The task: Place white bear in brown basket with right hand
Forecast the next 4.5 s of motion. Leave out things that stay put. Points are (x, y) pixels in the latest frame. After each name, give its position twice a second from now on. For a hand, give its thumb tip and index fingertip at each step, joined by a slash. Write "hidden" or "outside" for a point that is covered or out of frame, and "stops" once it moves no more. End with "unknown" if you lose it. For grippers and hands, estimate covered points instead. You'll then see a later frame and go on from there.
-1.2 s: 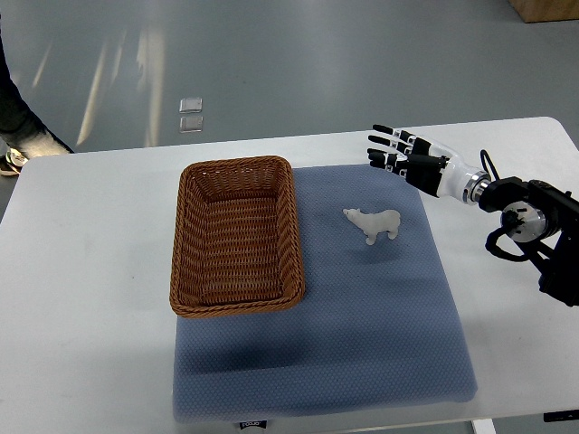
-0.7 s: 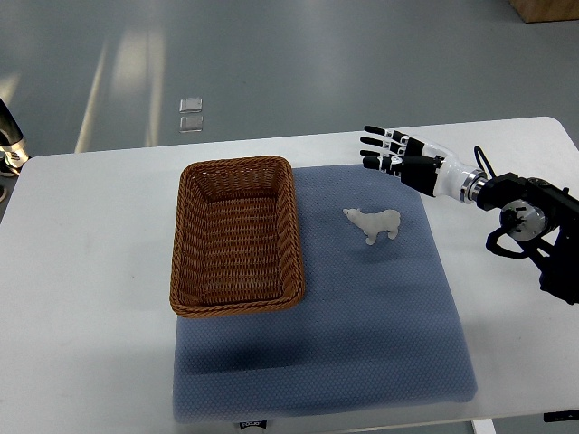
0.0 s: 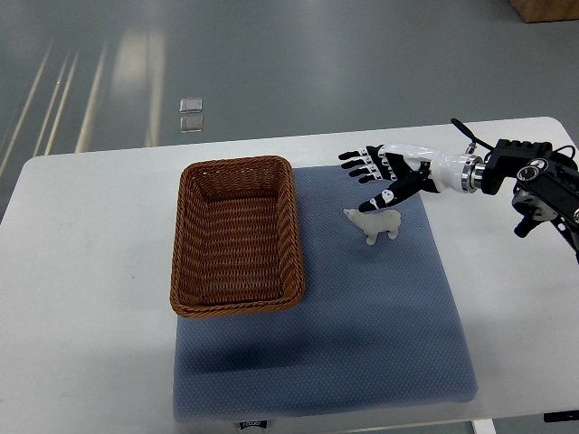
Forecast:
white toy bear: (374, 224) (374, 224) (374, 224) (374, 224) (372, 223) (357, 205) (303, 160) (240, 202) (222, 233) (219, 258)
black and white robot hand: (360, 208)/(339, 157) (375, 240)/(339, 190) (376, 240)/(342, 192) (378, 239)/(347, 197) (378, 236)/(357, 207) (361, 217)/(347, 191) (308, 174)/(293, 145) (246, 216)/(229, 185) (230, 245)/(209, 216) (245, 227)/(208, 167)

